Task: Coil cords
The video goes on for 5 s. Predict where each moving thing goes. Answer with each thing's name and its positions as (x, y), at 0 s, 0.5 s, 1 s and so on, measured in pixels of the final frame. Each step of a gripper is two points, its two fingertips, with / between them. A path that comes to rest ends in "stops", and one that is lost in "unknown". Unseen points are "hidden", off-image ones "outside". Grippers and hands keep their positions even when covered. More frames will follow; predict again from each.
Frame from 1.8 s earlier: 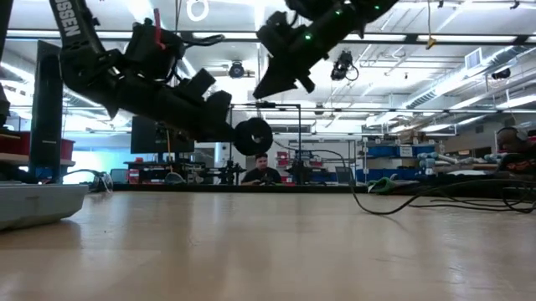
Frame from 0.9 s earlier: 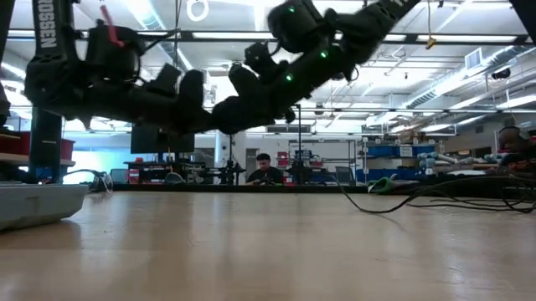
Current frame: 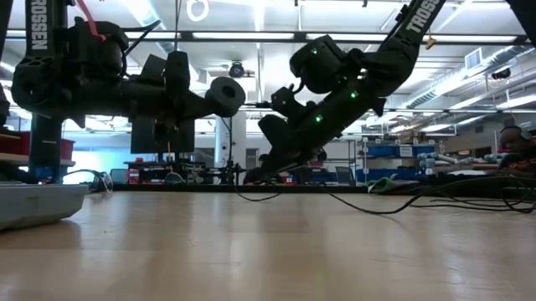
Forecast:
black spool: (225, 97) (225, 98) (226, 99) (226, 96) (229, 102) (231, 108) (243, 127) (256, 122) (249, 103) (240, 103) (231, 109)
thin black cord: (392, 212) (392, 212) (392, 212) (392, 212) (395, 207) (397, 203) (399, 201) (399, 197) (399, 190) (398, 191) (397, 195)
robot's left gripper: (218, 108)/(218, 107) (218, 109)/(218, 109) (218, 109)/(218, 109) (219, 108)/(219, 107) (225, 100)/(225, 100) (223, 110)/(223, 110) (233, 134)/(234, 134) (249, 135)/(249, 135) (246, 116)/(246, 116) (239, 125)/(239, 125) (226, 127)/(226, 127)
robot's right gripper: (259, 173)/(262, 173) (250, 163)/(254, 164) (241, 174)/(247, 177) (229, 169)/(240, 171) (229, 176)/(231, 177) (274, 155)/(274, 155) (280, 107)/(280, 107) (242, 99)/(242, 99) (243, 131)/(243, 131) (260, 150)/(260, 150) (274, 169)/(279, 170)

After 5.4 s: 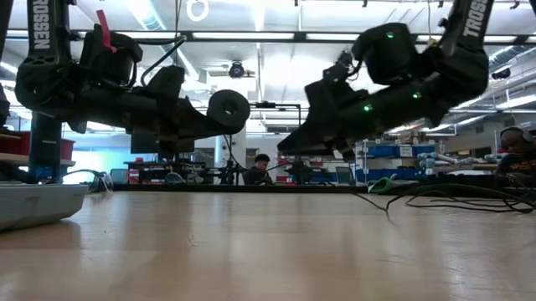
black spool: (229, 111) (229, 112) (228, 118) (228, 117) (229, 116) (232, 116) (235, 115) (238, 113) (241, 111) (244, 109) (246, 108)
robot's left gripper: (225, 130)/(225, 129) (225, 131)/(225, 131) (224, 138)/(224, 138) (225, 142)/(225, 142) (228, 138)/(228, 138) (230, 135)/(230, 135) (229, 127)/(229, 126) (230, 120)/(230, 120) (232, 113)/(232, 109) (237, 112)/(237, 106) (236, 110)/(236, 109)
robot's right gripper: (280, 147)/(285, 151) (264, 122)/(269, 126) (252, 113)/(255, 118) (244, 111)/(246, 115) (246, 120)/(247, 124) (243, 108)/(244, 111) (247, 119)/(247, 119) (250, 128)/(250, 128) (249, 125)/(249, 125) stops

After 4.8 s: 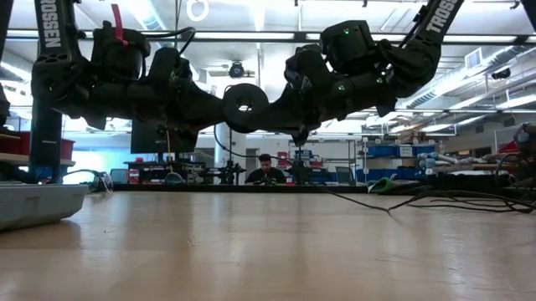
black spool: (245, 108) (246, 108) (234, 115) (229, 114) (227, 112) (229, 108) stops
robot's left gripper: (237, 112)/(236, 107) (236, 111)/(236, 111) (222, 118)/(222, 118) (216, 118)/(216, 118) (216, 116)/(216, 116) (219, 112)/(219, 112) stops
robot's right gripper: (249, 124)/(249, 124) (249, 124)/(249, 126) (266, 159)/(268, 163) (324, 158)/(325, 159) (334, 126)/(335, 128) (292, 132)/(296, 134) (255, 118)/(259, 121) (256, 121)/(259, 125) (256, 122)/(259, 126) (255, 124)/(259, 128) (247, 138)/(251, 142)

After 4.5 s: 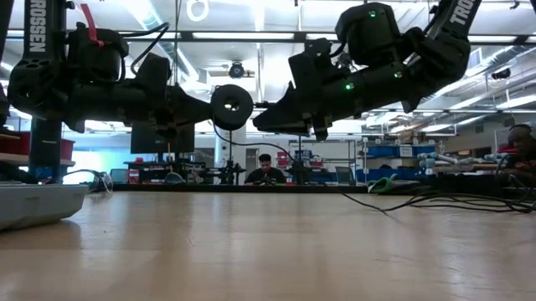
black spool: (232, 107) (232, 107) (232, 108) (236, 102) (240, 105) (241, 123) (243, 140) (245, 138) (247, 131) stops
thin black cord: (397, 208) (397, 208) (397, 208) (393, 205) (390, 203) (388, 203) (387, 202) (387, 203) (388, 204) (388, 205) (384, 204)
robot's left gripper: (221, 111)/(221, 111) (221, 111)/(221, 111) (221, 111)/(221, 111) (221, 111)/(221, 111) (239, 115)/(239, 115) (233, 138)/(233, 138) (232, 144)/(232, 144) (236, 130)/(236, 130) (239, 110)/(239, 110) (235, 136)/(235, 136) (232, 143)/(232, 143)
robot's right gripper: (255, 124)/(259, 128) (247, 138)/(251, 142) (252, 146)/(255, 149) (252, 145)/(252, 146) (239, 128)/(239, 128) (260, 131)/(261, 131) (253, 89)/(253, 89) (233, 89)/(233, 89) (252, 141)/(252, 141) (289, 130)/(289, 130) (255, 105)/(255, 105)

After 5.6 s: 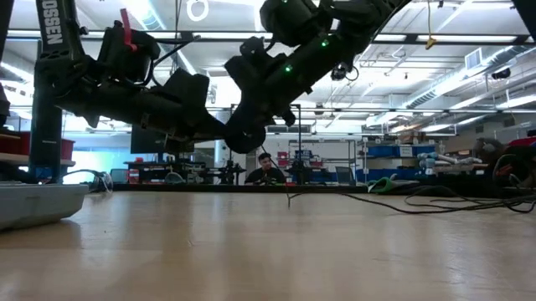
black spool: (245, 132) (231, 123) (216, 124) (221, 116) (221, 117) (221, 121) (227, 139) (228, 144) (225, 133) (220, 122) (216, 122)
robot's left gripper: (234, 132)/(234, 132) (220, 128)/(220, 128) (203, 127)/(203, 127) (210, 120)/(210, 120) (210, 121)/(210, 121) (210, 122)/(210, 122) (213, 140)/(213, 140) (219, 146)/(219, 146) (217, 136)/(217, 136) (209, 122)/(209, 122) (205, 125)/(205, 125)
robot's right gripper: (227, 133)/(228, 133) (251, 160)/(252, 160) (261, 153)/(263, 154) (266, 173)/(269, 174) (267, 174)/(270, 175) (269, 174)/(269, 174) (269, 136)/(269, 136) (225, 106)/(226, 107) (213, 148)/(214, 148) (231, 170)/(233, 170) (246, 151)/(248, 152)

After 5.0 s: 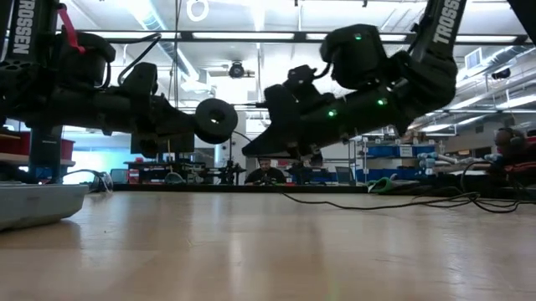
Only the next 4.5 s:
black spool: (216, 122) (216, 122) (216, 122) (218, 127) (232, 145) (250, 120) (251, 115) (253, 110) (251, 105) (251, 91)
thin black cord: (389, 207) (387, 207) (387, 207) (396, 201) (412, 185) (412, 181) (414, 184) stops
robot's left gripper: (205, 125)/(205, 125) (205, 126)/(205, 126) (205, 126)/(205, 126) (204, 129)/(204, 129) (221, 149)/(221, 149) (240, 129)/(240, 129) (248, 118)/(248, 118) (245, 117)/(245, 117) (242, 119)/(242, 119) (243, 100)/(243, 100)
robot's right gripper: (246, 151)/(248, 152) (245, 152)/(250, 156) (247, 157)/(250, 159) (259, 150)/(259, 150) (241, 111)/(241, 111) (233, 95)/(233, 95) (248, 125)/(250, 126) (280, 146)/(282, 147) (283, 142)/(287, 145) (282, 146)/(287, 150)

